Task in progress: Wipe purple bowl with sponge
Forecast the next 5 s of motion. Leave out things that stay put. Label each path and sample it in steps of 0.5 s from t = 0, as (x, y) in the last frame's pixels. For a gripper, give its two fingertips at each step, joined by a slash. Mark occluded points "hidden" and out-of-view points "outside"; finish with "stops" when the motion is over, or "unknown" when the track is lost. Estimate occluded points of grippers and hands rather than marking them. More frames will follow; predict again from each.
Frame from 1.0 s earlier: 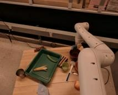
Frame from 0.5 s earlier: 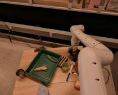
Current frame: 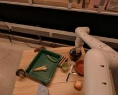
blue sponge: (74, 52) (75, 52) (75, 52) (74, 53) (73, 53) (72, 52) (71, 53) (72, 54) (77, 54) (77, 53) (73, 52)
dark purple bowl: (75, 54) (76, 54) (76, 54) (76, 54) (75, 53) (74, 53) (72, 53) (73, 54) (78, 54) (78, 54) (75, 53)
robot's right gripper: (77, 53)/(76, 53) (79, 54)/(79, 53) (78, 55)/(78, 54) (77, 56)/(77, 55) (78, 55)/(77, 55) (75, 54)/(75, 53) (72, 55)/(72, 54) (74, 56)/(74, 56) (81, 57)/(80, 56) (80, 54)/(80, 53) (76, 53)/(76, 53)

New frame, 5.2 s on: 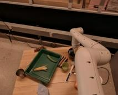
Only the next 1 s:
blue sponge: (72, 52) (67, 55) (70, 55)
dark purple bowl: (74, 53) (69, 55) (71, 55)
striped cake slice: (63, 62) (61, 64) (61, 64)
robot's right gripper: (75, 54)/(74, 54) (70, 57)/(70, 56) (74, 56)/(73, 56)

